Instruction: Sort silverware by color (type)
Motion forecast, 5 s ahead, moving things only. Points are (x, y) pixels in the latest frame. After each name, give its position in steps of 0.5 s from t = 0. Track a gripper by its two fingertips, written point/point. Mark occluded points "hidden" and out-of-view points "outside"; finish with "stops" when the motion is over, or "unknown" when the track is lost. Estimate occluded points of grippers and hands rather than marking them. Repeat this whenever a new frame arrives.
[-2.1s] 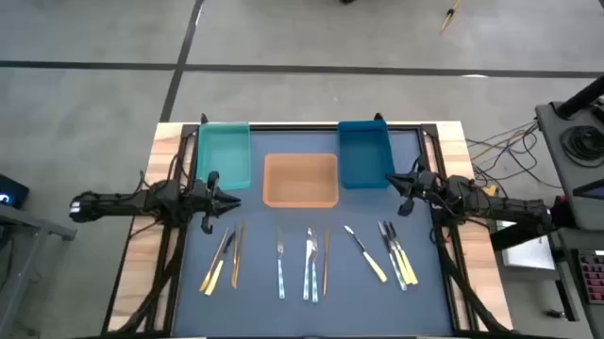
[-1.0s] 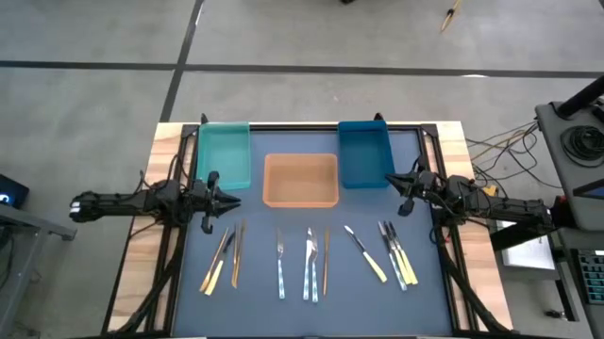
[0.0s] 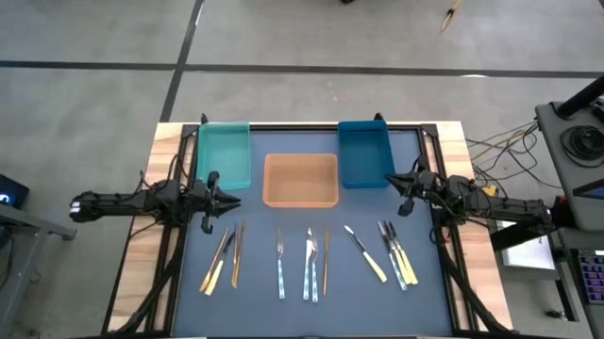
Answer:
robot's left gripper: (241, 202)/(241, 204) (241, 202)/(241, 204) (241, 201)/(241, 204) (241, 201)/(241, 204) (214, 186)/(213, 189) (213, 175)/(213, 178) (228, 171)/(228, 174) (243, 176)/(243, 179) (245, 173)/(246, 176) stops
robot's right gripper: (382, 179)/(382, 179) (382, 179)/(382, 179) (382, 179)/(382, 179) (382, 177)/(382, 177) (384, 178)/(384, 178) (378, 172)/(378, 172) (361, 172)/(361, 172) (359, 190)/(359, 190) (358, 223)/(358, 223) (361, 235)/(361, 235) (360, 234)/(360, 234)

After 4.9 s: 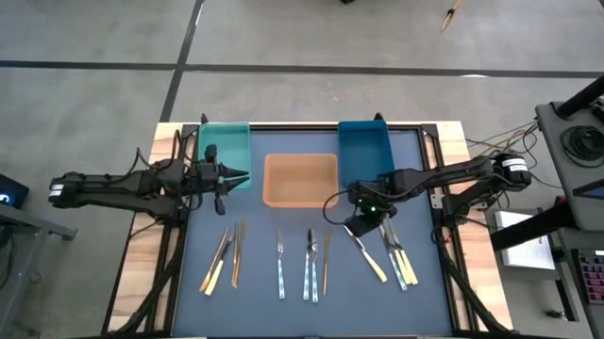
robot's right gripper: (360, 234)/(360, 234) (359, 233)/(360, 233) (359, 236)/(359, 236) (384, 251)/(384, 251) (389, 245)/(389, 245) (386, 245)/(390, 242) (385, 245)/(390, 241) (388, 249)/(395, 244) (395, 255)/(401, 250) stops

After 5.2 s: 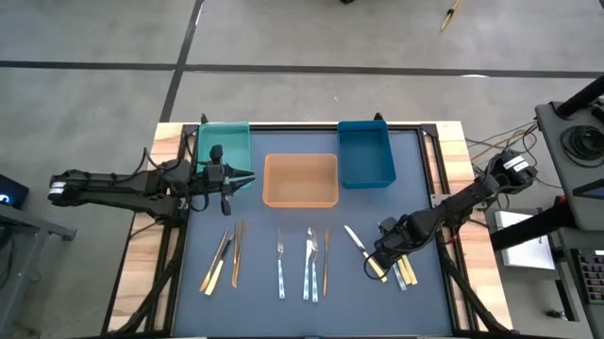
yellow-handled knife: (394, 254) (391, 255) (391, 254) (392, 253) (390, 254) (388, 255) (388, 255) (386, 248) stops
robot's right gripper: (391, 255)/(397, 251) (386, 254)/(391, 250) (387, 254)/(390, 251) (386, 255)/(387, 253) (385, 254)/(385, 254) (386, 252)/(386, 252) (384, 256)/(384, 256) (380, 247)/(381, 247) (381, 243)/(381, 243) (387, 243)/(388, 242) (383, 248)/(387, 243)

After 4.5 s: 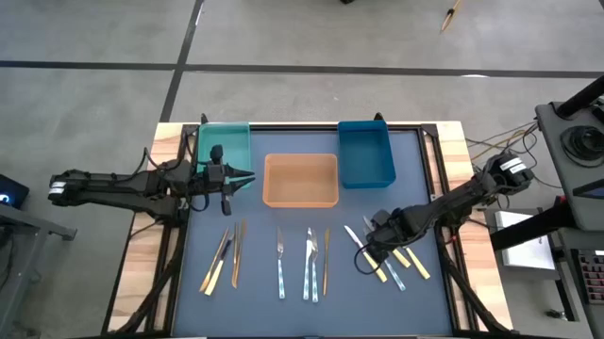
yellow-handled knife: (387, 242) (386, 243) (384, 245) (377, 242) (359, 232) (333, 199) (331, 166) (341, 154) (352, 142) (359, 141) (363, 147)
robot's right gripper: (387, 243)/(388, 242) (383, 248)/(387, 243) (383, 246)/(384, 245) (383, 243)/(384, 242) (358, 237)/(359, 236) (332, 203)/(333, 202) (323, 152)/(323, 151) (338, 123)/(339, 122) (353, 136)/(354, 136) (360, 143)/(361, 143) (361, 146)/(362, 146)

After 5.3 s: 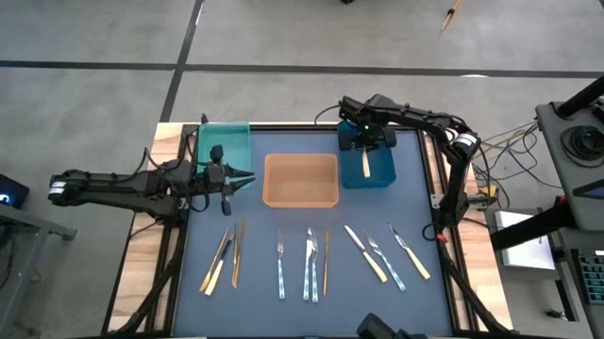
robot's left gripper: (255, 175)/(255, 178) (255, 175)/(255, 178) (255, 175)/(255, 178) (255, 175)/(255, 178) (255, 175)/(255, 178) (255, 174)/(255, 177) (255, 173)/(255, 176) (265, 201)/(266, 202) (264, 237)/(265, 238) (262, 248)/(263, 249) (257, 273)/(259, 273)
robot's right gripper: (363, 152)/(364, 152) (359, 154)/(360, 154) (360, 155)/(361, 155) (360, 156)/(361, 156) (358, 155)/(359, 155) (355, 155)/(360, 155) (348, 149)/(354, 147) (333, 176)/(336, 171) (335, 200)/(336, 193) (332, 201)/(333, 193) (338, 191)/(339, 183)

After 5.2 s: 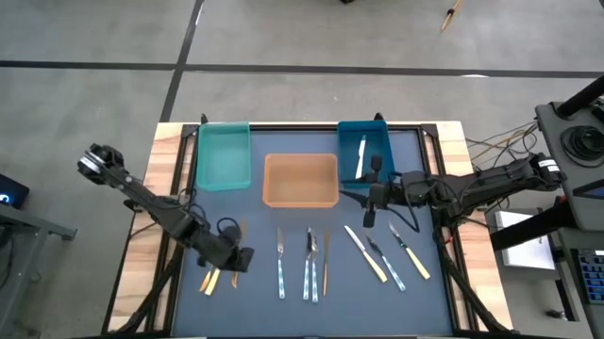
robot's left gripper: (243, 270)/(245, 271) (229, 255)/(231, 255) (242, 248)/(245, 249) (242, 246)/(244, 248) (242, 245)/(243, 246) (239, 244)/(244, 247) (236, 242)/(242, 246) (238, 242)/(245, 246) (238, 242)/(245, 246) (238, 242)/(245, 246) (242, 245)/(249, 249)

